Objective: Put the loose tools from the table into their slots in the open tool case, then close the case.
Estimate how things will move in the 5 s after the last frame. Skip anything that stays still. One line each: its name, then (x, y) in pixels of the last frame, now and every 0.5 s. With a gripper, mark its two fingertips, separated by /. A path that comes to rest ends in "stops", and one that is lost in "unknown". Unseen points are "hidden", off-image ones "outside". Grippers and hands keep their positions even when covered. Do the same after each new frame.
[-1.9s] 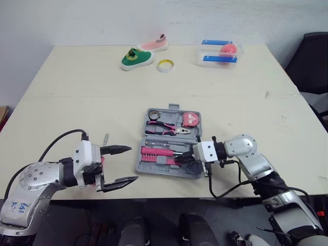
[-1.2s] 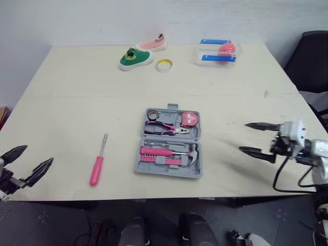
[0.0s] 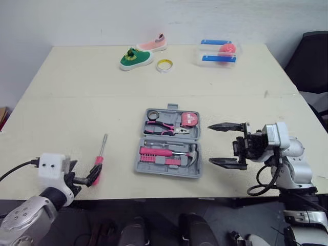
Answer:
pink-handled screwdriver: (98, 162) (98, 162) (115, 155) (156, 157) (167, 168) stops
left gripper: (77, 160)/(102, 164) (92, 167)/(105, 168) (109, 157)/(114, 162) (146, 153)/(145, 165) (157, 161)/(157, 172) (159, 159)/(159, 171) (171, 153)/(168, 167) (168, 165)/(167, 169) (171, 166)/(170, 169) (155, 146)/(155, 149) (144, 135)/(144, 137)
right gripper: (207, 127)/(209, 160) (206, 140)/(209, 171) (218, 142)/(218, 173) (227, 141)/(226, 172) (224, 141)/(222, 173) (223, 144)/(221, 175) (223, 145)/(221, 176) (223, 143)/(219, 173) (219, 137)/(214, 168) (218, 137)/(211, 150) (204, 145)/(204, 147)

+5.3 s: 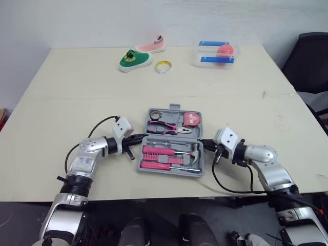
pink-handled screwdriver: (168, 167) (170, 173) (172, 179) (172, 179) (171, 179) (169, 178) (168, 174) (169, 166) (170, 172) hidden hidden
gray plastic tool case: (173, 142) (173, 147) (174, 151) (174, 151) (173, 151) (171, 150) (171, 145) (173, 137) (174, 150) (173, 156) (173, 158)
left gripper: (148, 135)/(148, 137) (132, 137)/(136, 143) (116, 140)/(125, 150) (138, 134)/(140, 139) (148, 132)/(147, 135) (149, 132)/(147, 136) (146, 128)/(145, 131) (143, 120)/(145, 123) (136, 129)/(139, 133) (118, 129)/(123, 134) (134, 129)/(136, 133)
right gripper: (200, 140)/(200, 143) (211, 139)/(208, 147) (222, 137)/(215, 150) (204, 131)/(202, 137) (196, 131)/(195, 135) (194, 131)/(193, 134) (194, 124)/(194, 128) (201, 122)/(199, 126) (210, 136)/(206, 141) (220, 152)/(216, 162) (210, 175)/(208, 182)

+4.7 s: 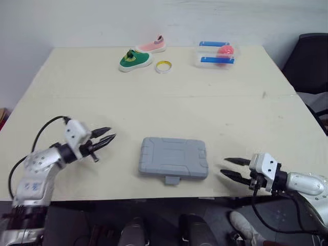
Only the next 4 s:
gray plastic tool case: (173, 158) (172, 158) (170, 149) (170, 142) (168, 141) (167, 141) (165, 141) (163, 141) (161, 140)
left gripper: (111, 128)/(116, 134) (149, 130)/(149, 132) (138, 143)/(138, 146) (138, 141)/(138, 144) (169, 137)/(170, 139) (183, 136)/(183, 138) (172, 133)/(173, 136) (155, 127)/(157, 133) (138, 122)/(141, 131)
right gripper: (224, 159)/(220, 170) (200, 186)/(200, 189) (193, 158)/(193, 160) (195, 142)/(195, 144) (198, 147)/(198, 149) (190, 147)/(189, 150) (191, 144)/(191, 147) (200, 139)/(199, 144) (208, 135)/(207, 141)

